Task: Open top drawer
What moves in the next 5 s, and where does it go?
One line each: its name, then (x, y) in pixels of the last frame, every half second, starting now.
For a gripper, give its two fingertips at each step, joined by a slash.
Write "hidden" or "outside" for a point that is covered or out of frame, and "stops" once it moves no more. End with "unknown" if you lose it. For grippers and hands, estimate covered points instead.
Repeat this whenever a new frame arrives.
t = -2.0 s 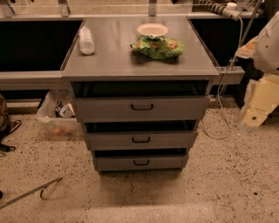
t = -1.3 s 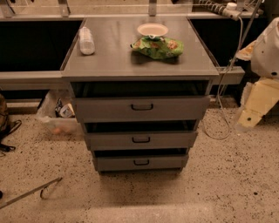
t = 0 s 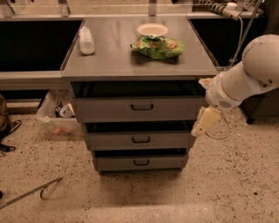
robot gripper: (199, 81)/(194, 134) (186, 84)/(179, 135) (169, 88)/(164, 135) (158, 91)/(155, 135) (156, 93)/(153, 133) (157, 94)/(156, 137) (157, 96)/(157, 138) (151, 91)/(153, 133) (150, 90)/(151, 132) (151, 92)/(151, 133) (151, 93)/(151, 132)

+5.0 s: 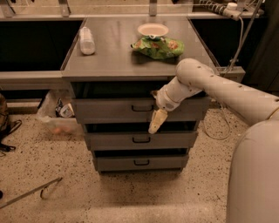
gray drawer with black handle: (141, 101) (142, 106) (142, 108) (142, 108) (142, 110) (142, 111) (143, 114) stops
robot gripper: (151, 93)/(151, 132) (151, 100)/(153, 138) (150, 102)/(153, 140) (152, 105)/(154, 146) (152, 109)/(154, 152) (152, 112)/(153, 155) (154, 121)/(155, 166) (156, 128)/(158, 174) (153, 118)/(154, 167) (145, 102)/(148, 152) (147, 108)/(150, 150)

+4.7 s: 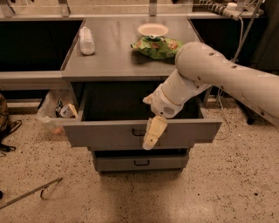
gray drawer with black handle: (143, 114) (143, 114) (143, 115) (143, 117) (143, 118) (143, 119) (143, 125) (143, 130) (144, 131) (144, 132) (144, 135)
robot gripper: (143, 100)/(146, 148) (149, 112)/(152, 151) (150, 117)/(154, 155) (150, 122)/(155, 162) (149, 124)/(154, 164) (148, 125)/(152, 167) (148, 133)/(151, 177) (148, 140)/(151, 185) (147, 144)/(151, 190) (146, 149)/(150, 197) (145, 154)/(150, 204)

